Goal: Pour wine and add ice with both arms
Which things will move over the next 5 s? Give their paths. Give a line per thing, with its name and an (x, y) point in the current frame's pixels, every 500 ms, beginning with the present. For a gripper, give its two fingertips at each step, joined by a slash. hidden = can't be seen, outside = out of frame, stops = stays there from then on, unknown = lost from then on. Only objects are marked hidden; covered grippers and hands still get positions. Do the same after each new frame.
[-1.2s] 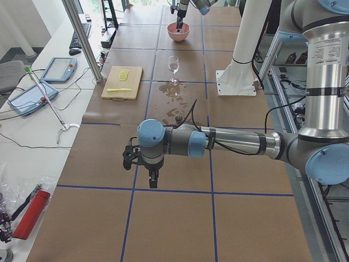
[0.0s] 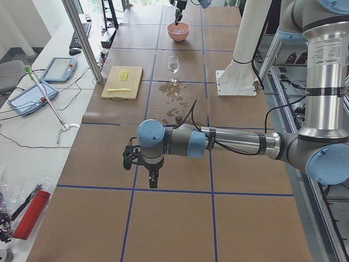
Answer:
clear ice cube: (177, 25) (174, 30) (172, 34) (171, 40) (172, 47) (172, 53) (173, 59) (173, 63) (174, 67) stops
robot's left gripper: (155, 184)/(156, 164) (154, 184)/(156, 164) (152, 183)/(154, 164) (151, 186)/(158, 167) (152, 188)/(160, 169) (152, 188)/(160, 169) (152, 187)/(160, 169) (152, 187)/(160, 169) (152, 188)/(160, 170) stops
robot's right gripper: (177, 27)/(176, 25) (172, 27)/(171, 25) (170, 35)/(170, 33) (174, 43)/(174, 42) (172, 51)/(172, 50) (171, 56)/(171, 54) (173, 58)/(173, 55) (173, 59)/(173, 55) (170, 55)/(170, 48) (163, 42)/(162, 35) (163, 25)/(159, 19)

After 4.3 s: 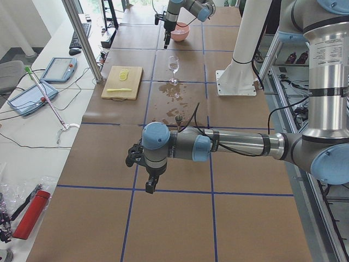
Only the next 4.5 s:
robot's left gripper: (153, 190)/(160, 171) (153, 190)/(160, 171) (157, 192)/(165, 173) stops
robot's right gripper: (166, 50)/(166, 43) (162, 34)/(160, 27) (167, 17)/(163, 11) (178, 9)/(176, 3) (184, 5)/outside stops

